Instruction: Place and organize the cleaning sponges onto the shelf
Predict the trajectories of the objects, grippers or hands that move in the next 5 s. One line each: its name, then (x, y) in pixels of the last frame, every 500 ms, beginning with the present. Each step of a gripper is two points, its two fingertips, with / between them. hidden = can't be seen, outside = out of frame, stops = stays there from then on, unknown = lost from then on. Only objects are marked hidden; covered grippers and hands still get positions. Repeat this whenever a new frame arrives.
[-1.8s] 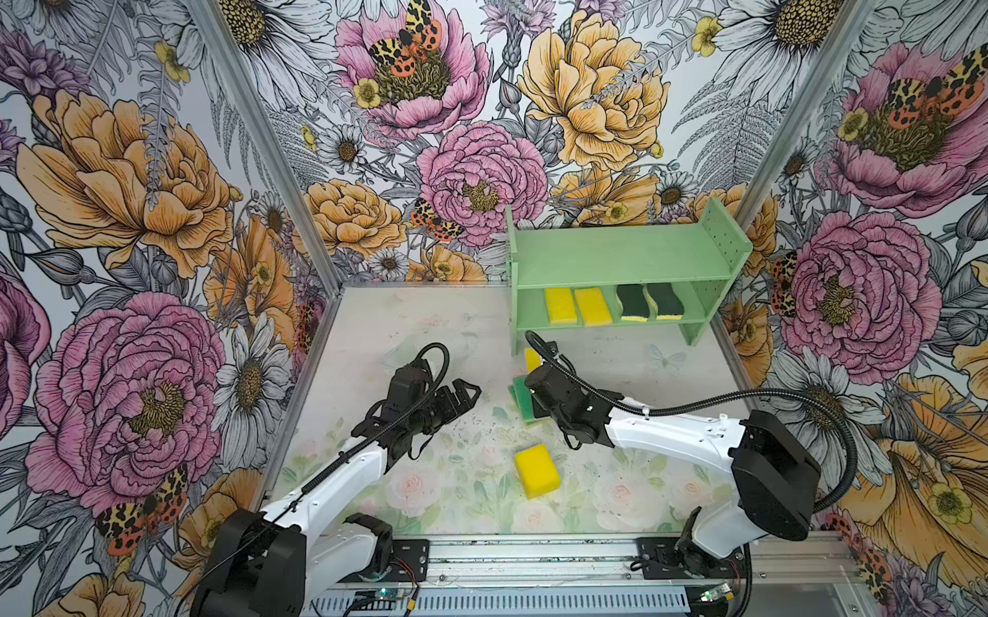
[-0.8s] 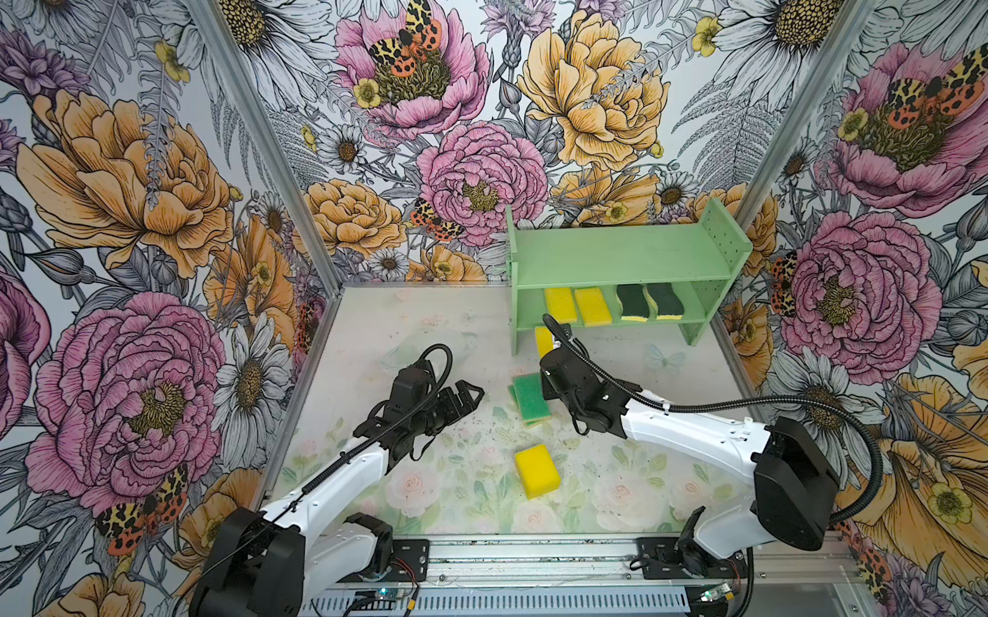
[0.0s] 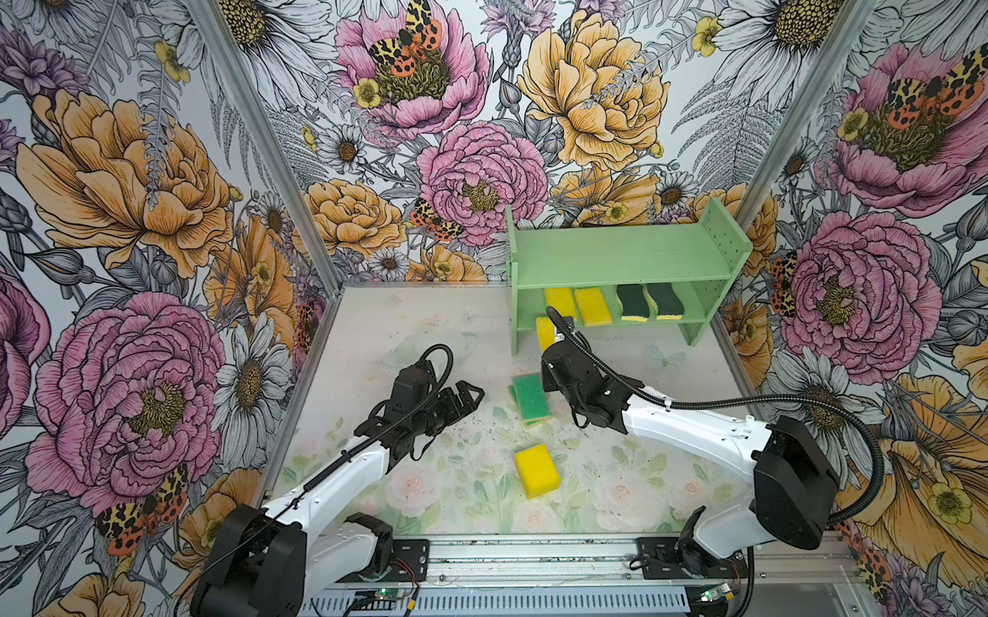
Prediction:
yellow sponge: (548, 335) (556, 325) (551, 324) (542, 321) (539, 318) (537, 315) (534, 316) (531, 315) stops
robot's right gripper: (546, 357)/(566, 354) (551, 349)/(571, 348) (546, 347)/(566, 346) (536, 343)/(554, 342) (534, 339)/(552, 338) (532, 336)/(551, 335) (528, 336)/(547, 335) (525, 334)/(543, 333) (522, 331)/(540, 330) stops

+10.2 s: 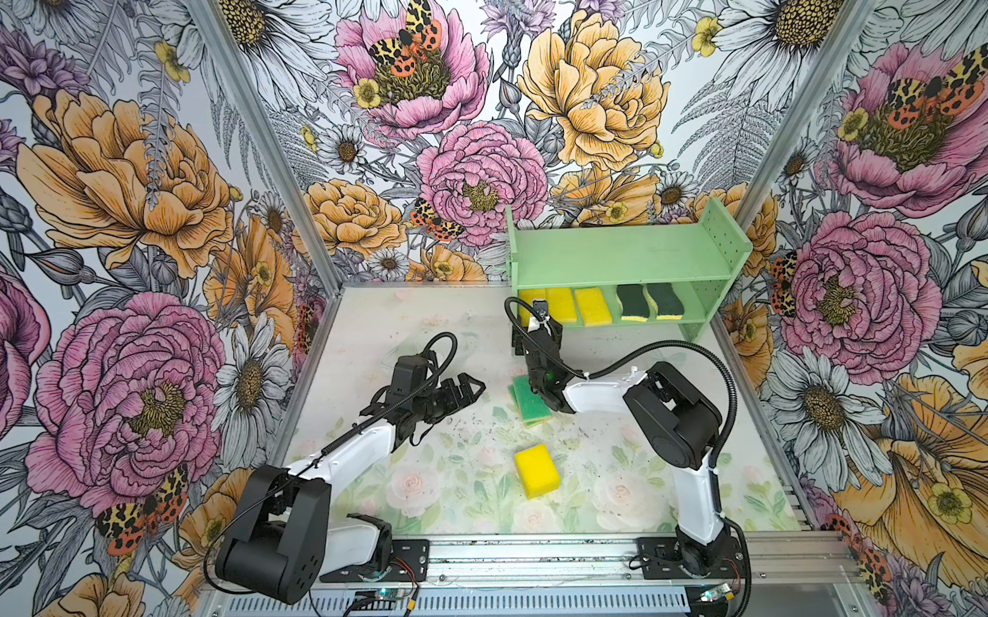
robot's right gripper: (521, 317)/(549, 317) (522, 317)/(552, 317) (522, 316)/(553, 316) (522, 312)/(555, 312) (525, 310)/(559, 310) (531, 299)/(567, 299) (546, 298)/(580, 299) (538, 300)/(567, 301) (532, 307)/(556, 309) (528, 319)/(547, 322) (528, 324)/(546, 327)

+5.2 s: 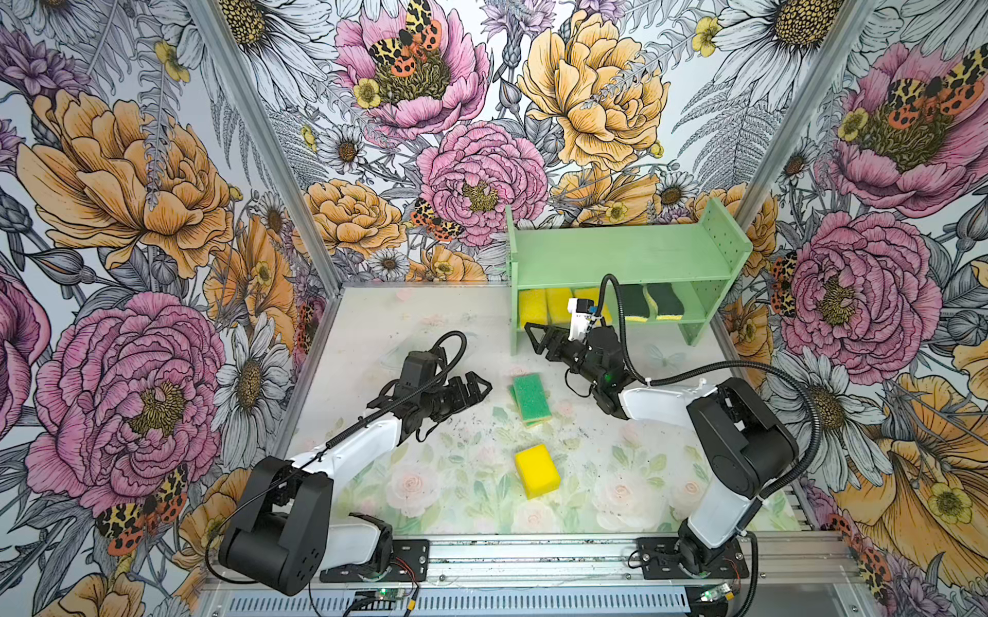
robot's left gripper: (463, 402)/(491, 387) (463, 402)/(491, 387) (463, 403)/(492, 388) (463, 403)/(492, 388) (468, 396)/(498, 382) (474, 388)/(506, 374) (476, 391)/(509, 374) (485, 391)/(519, 374) (488, 386)/(522, 369) (456, 393)/(488, 376) (448, 392)/(479, 374)
robot's right gripper: (528, 324)/(546, 327) (529, 323)/(547, 327) (530, 314)/(549, 318) (531, 312)/(549, 317) (538, 322)/(560, 324) (569, 347)/(597, 344) (575, 397)/(603, 396) (575, 427)/(603, 421) (579, 431)/(610, 425) (571, 406)/(607, 403) (546, 392)/(583, 389)

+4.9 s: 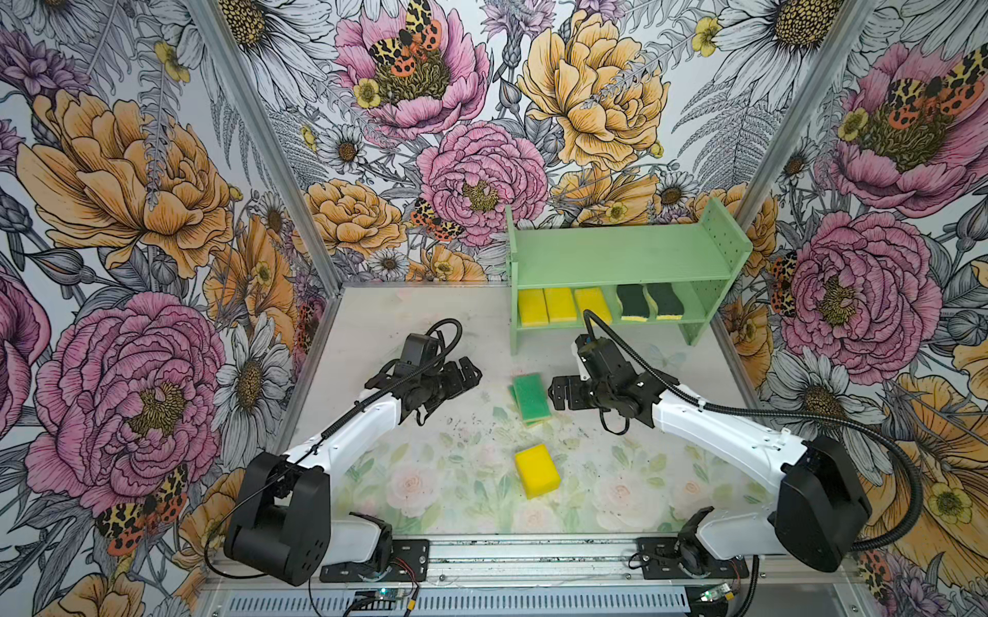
green-topped sponge: (531, 396) (531, 396) (531, 396) (531, 396) (531, 396) (531, 394) (532, 392) (542, 376) (554, 355) (582, 321) (646, 272)
robot's right gripper: (550, 392)/(586, 390) (538, 392)/(575, 389) (527, 402)/(562, 395) (518, 408)/(553, 398) (517, 412)/(549, 401) (521, 414)/(550, 403) (524, 418)/(550, 407) (531, 412)/(550, 403) (551, 390)/(569, 383) (585, 348)/(602, 341) (644, 298)/(663, 294)

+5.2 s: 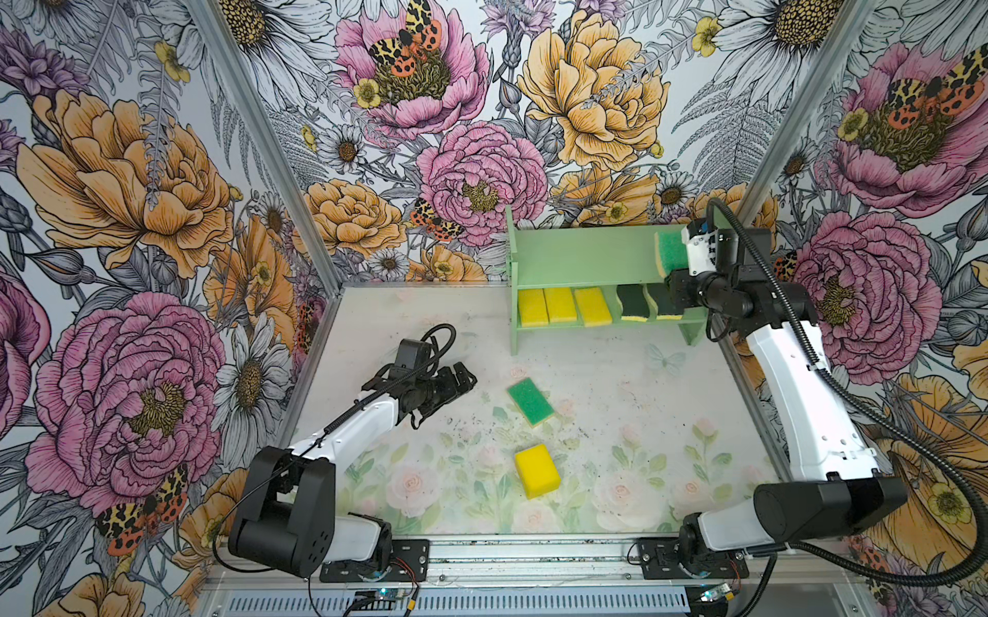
green-topped sponge: (672, 253) (710, 233) (698, 234) (695, 241) (689, 247) (685, 253) stops
robot's right gripper: (667, 282)/(685, 279) (700, 260)/(718, 260) (689, 258)/(706, 259) (685, 264)/(703, 264) (679, 267)/(702, 267) (674, 267)/(706, 267) (680, 258)/(725, 259) (676, 288)/(729, 286) (606, 371)/(648, 360) (548, 413)/(583, 396) (529, 420)/(562, 403)

